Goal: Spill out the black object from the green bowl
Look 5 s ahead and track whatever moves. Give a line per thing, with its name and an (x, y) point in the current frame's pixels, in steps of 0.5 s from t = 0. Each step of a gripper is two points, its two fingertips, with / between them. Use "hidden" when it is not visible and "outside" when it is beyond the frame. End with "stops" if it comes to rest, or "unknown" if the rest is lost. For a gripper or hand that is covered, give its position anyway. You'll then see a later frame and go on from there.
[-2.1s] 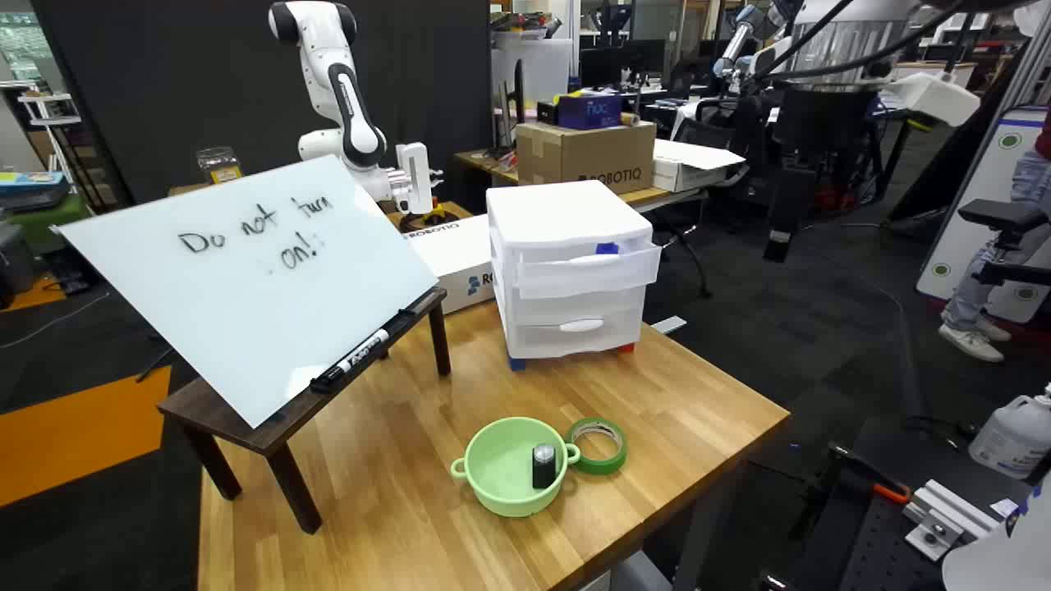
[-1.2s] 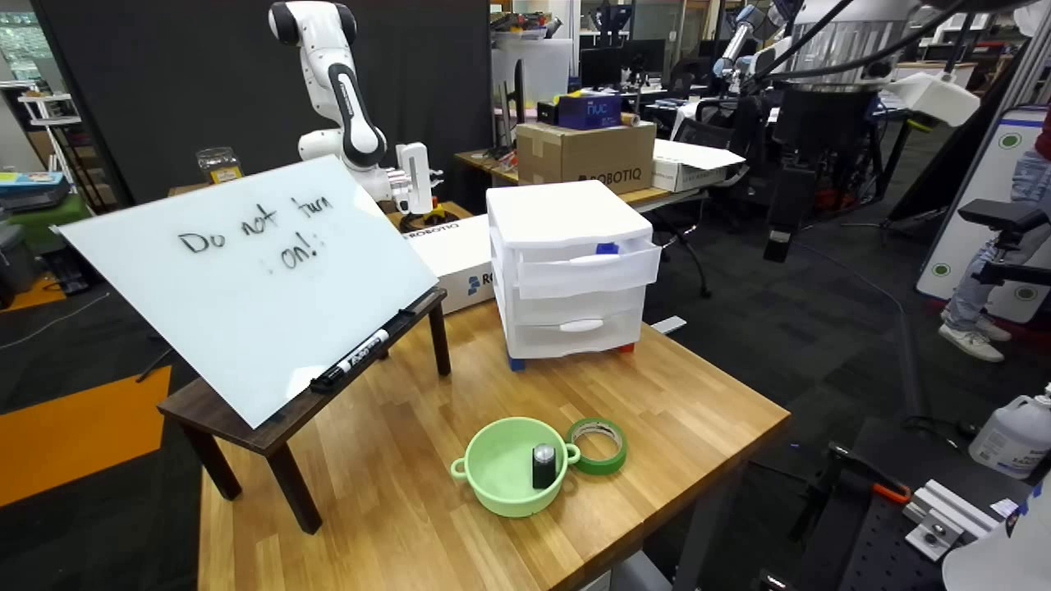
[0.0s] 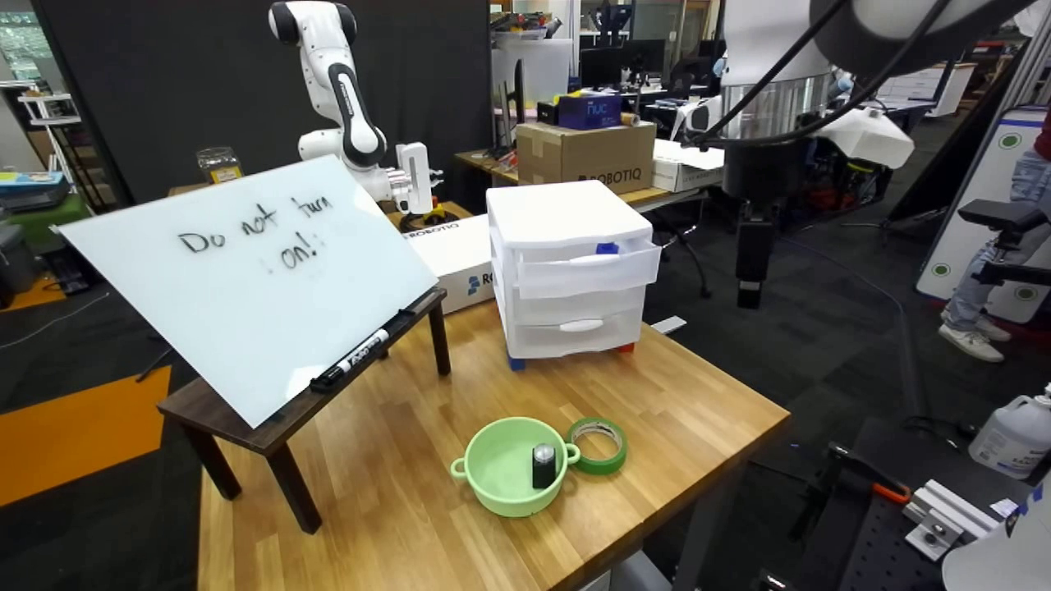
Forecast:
gripper: (751, 269)/(746, 303) (740, 271)/(736, 306) (734, 277)/(732, 310) (665, 287)/(673, 319) (607, 296)/(609, 325) (605, 295)/(608, 325) (571, 292)/(570, 320) (555, 285)/(550, 311) (553, 287)/(548, 313) (548, 292)/(543, 318) (531, 309)/(525, 334)

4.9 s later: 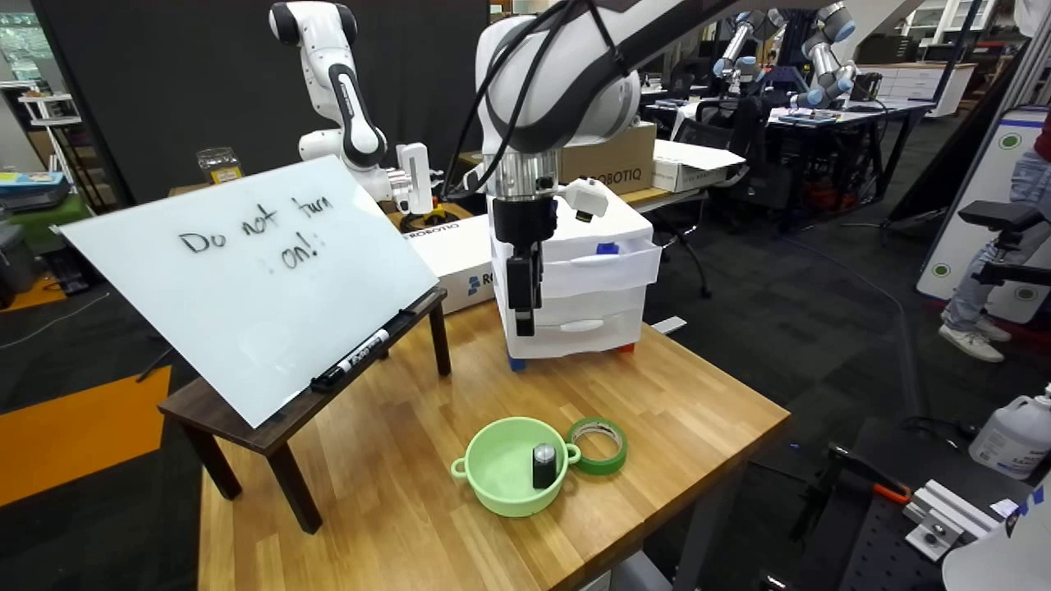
gripper: (533, 306)/(527, 332) (527, 318)/(521, 344) (527, 318)/(520, 343) (528, 319)/(521, 345) (521, 339)/(513, 362) (508, 370)/(501, 395) (512, 373)/(506, 398) (515, 387)/(512, 415) (505, 390)/(503, 420) (509, 388)/(506, 417) (521, 400)/(521, 427)

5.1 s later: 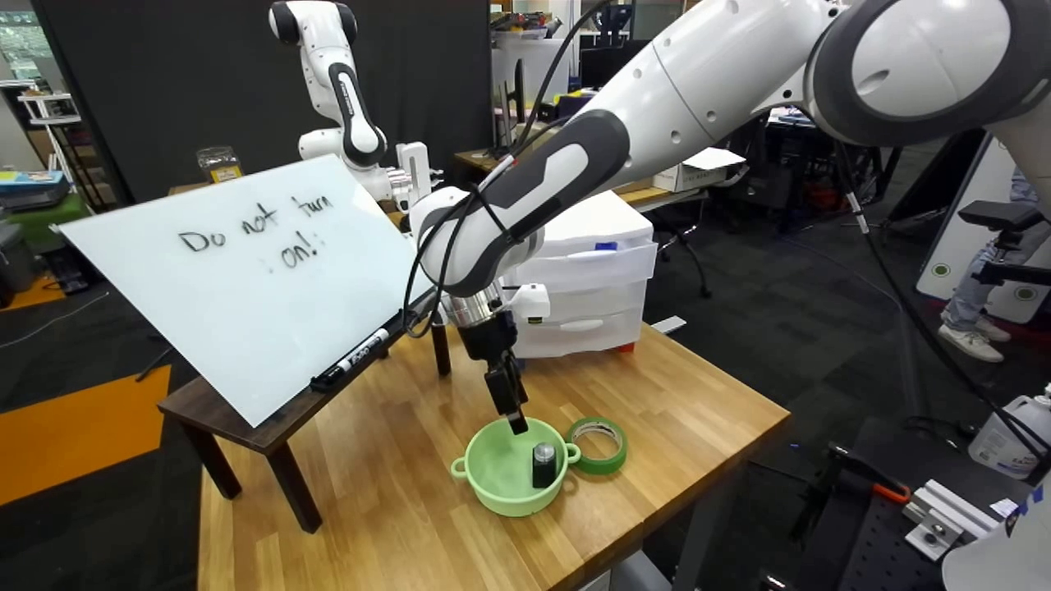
small black block: (544, 466) (544, 466) (544, 466) (544, 466) (544, 466) (544, 467) (546, 472) (547, 477) (539, 471) (527, 463) (520, 460)
gripper: (521, 402)/(522, 429) (520, 399)/(522, 424) (520, 399)/(522, 423) (510, 384)/(513, 406) (505, 401)/(510, 422) (507, 417)/(513, 438) (511, 429)/(518, 449) (514, 439)/(517, 450) (517, 442)/(518, 444) (516, 440)/(517, 442) (510, 433)/(510, 435)

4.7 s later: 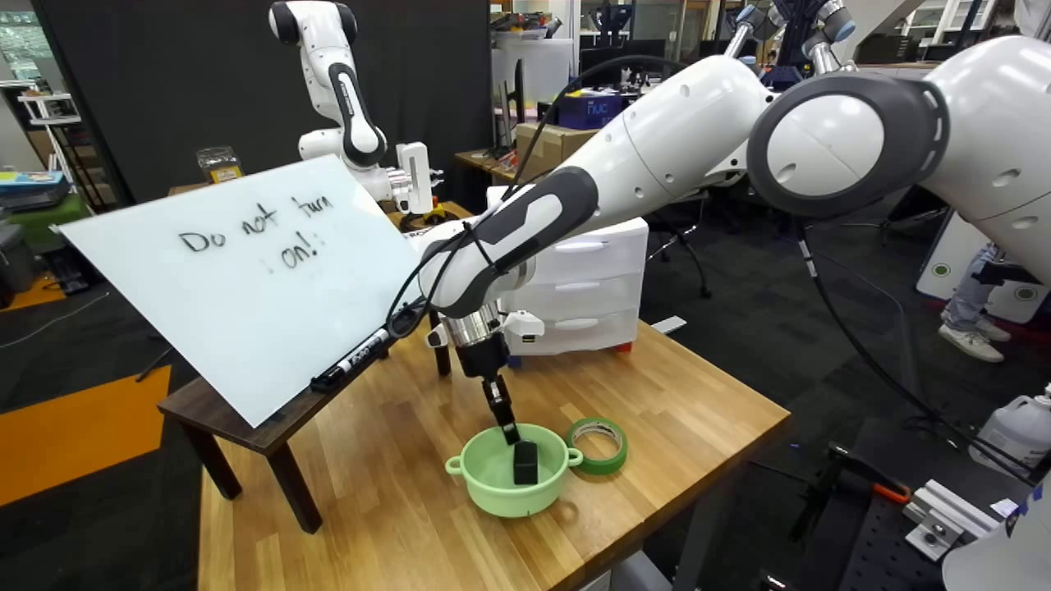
green bowl with handles: (514, 469) (503, 466) (483, 478) (471, 492) (471, 507) (467, 520) (445, 523) (432, 512) (436, 504) stops
small black block: (525, 463) (518, 458) (498, 472) (486, 487) (486, 502) (484, 518) (469, 534) (457, 531) (461, 524) stops
gripper: (514, 438)/(514, 440) (509, 432)/(509, 434) (493, 440)/(492, 443) (488, 451)/(487, 454) (490, 460)/(489, 463) (496, 477)/(495, 480) (470, 481)/(468, 485) (468, 477)/(466, 480) (466, 465)/(464, 468) stops

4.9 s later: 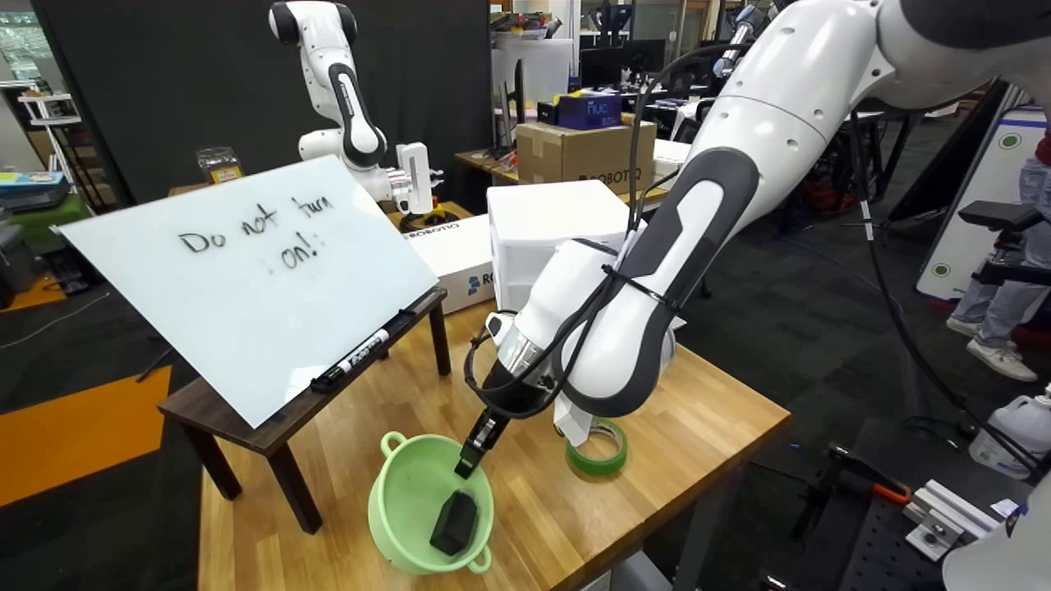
green bowl with handles: (430, 504) (441, 490) (451, 475) (480, 483) (482, 467) (478, 449) (478, 448) (481, 444) (509, 425) (531, 450) (535, 461)
small black block: (453, 524) (462, 511) (471, 499) (498, 509) (496, 495) (490, 479) (489, 478) (491, 472) (516, 451) (537, 479) (540, 487)
gripper: (463, 466)/(460, 470) (463, 466)/(460, 470) (476, 448)/(474, 451) (521, 460)/(517, 463) (533, 474)/(529, 475) (522, 441)/(518, 442) (521, 443)/(517, 443) (522, 442)/(518, 443) (548, 428)/(544, 427) (576, 464)/(571, 462) (580, 479)/(574, 477)

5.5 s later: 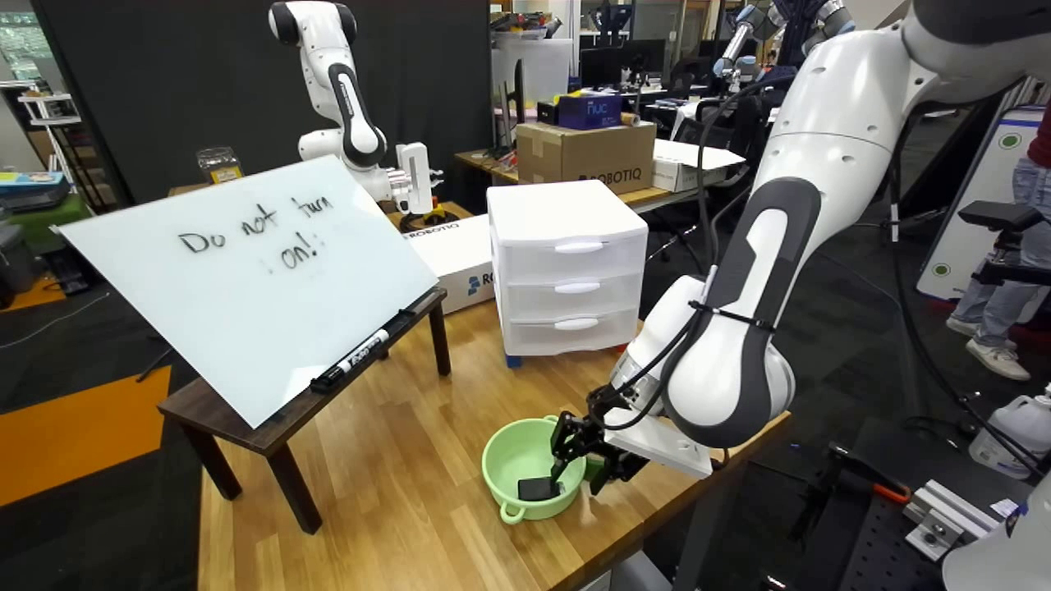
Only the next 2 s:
gripper: (588, 486)/(554, 474) (583, 475)/(533, 462) (571, 467)/(521, 461) (570, 463)/(521, 460) (568, 480)/(518, 482)

